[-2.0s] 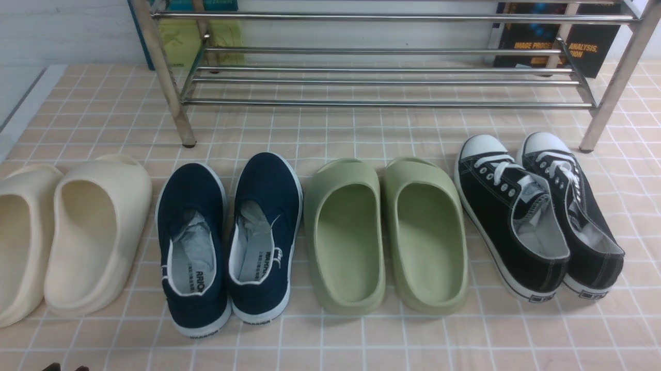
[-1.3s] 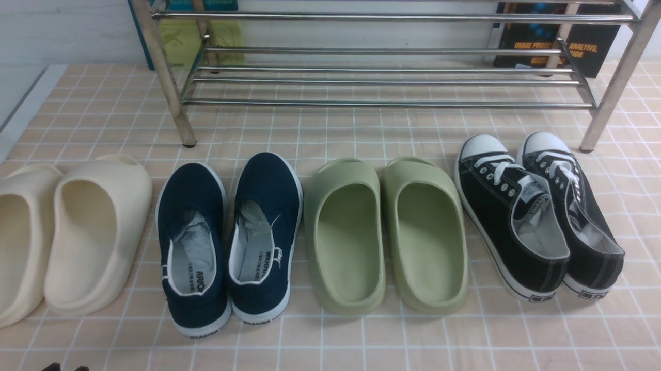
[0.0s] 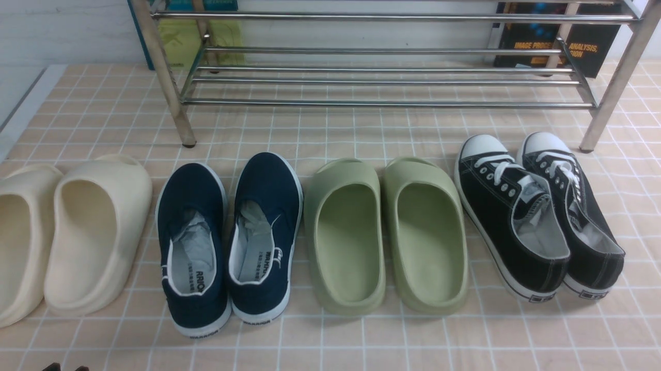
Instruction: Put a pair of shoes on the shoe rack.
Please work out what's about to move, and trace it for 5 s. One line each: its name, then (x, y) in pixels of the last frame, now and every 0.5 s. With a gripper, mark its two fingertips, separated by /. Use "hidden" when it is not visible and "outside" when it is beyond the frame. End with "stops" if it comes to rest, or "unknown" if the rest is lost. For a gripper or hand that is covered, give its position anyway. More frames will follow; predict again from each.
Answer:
black lace-up sneaker: (512, 216) (512, 216) (514, 216) (515, 216) (518, 191) (497, 111) (473, 65) (471, 70) stops
black lace-up sneaker: (570, 214) (570, 214) (570, 214) (570, 214) (570, 214) (570, 214) (570, 214) (570, 214) (575, 210) (584, 202) (593, 195)
robot's right gripper: outside outside (599, 269)/(604, 267) (505, 254)/(535, 236) (508, 220)/(510, 220) (485, 139)/(487, 139) (459, 90)/(462, 89) (461, 70)/(495, 61) (543, 128)/(587, 114) (542, 236)/(581, 227) (581, 206)/(582, 206)

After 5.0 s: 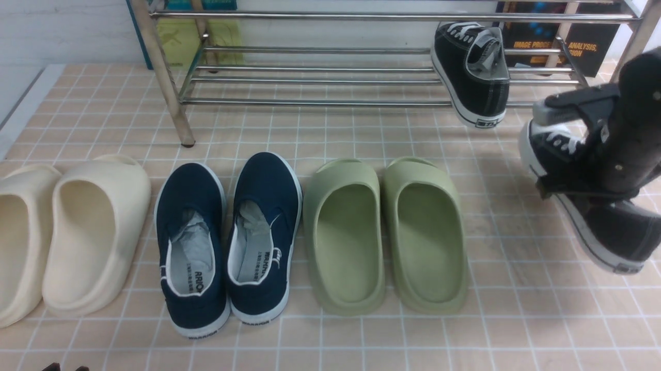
black lace-up sneaker: (593, 195) (572, 147) (551, 100) (538, 71) stops
robot's right gripper: (581, 206)/(582, 206) (547, 116)/(548, 115) (525, 81)/(526, 81) (513, 81)/(534, 75) outside outside outside outside outside outside outside

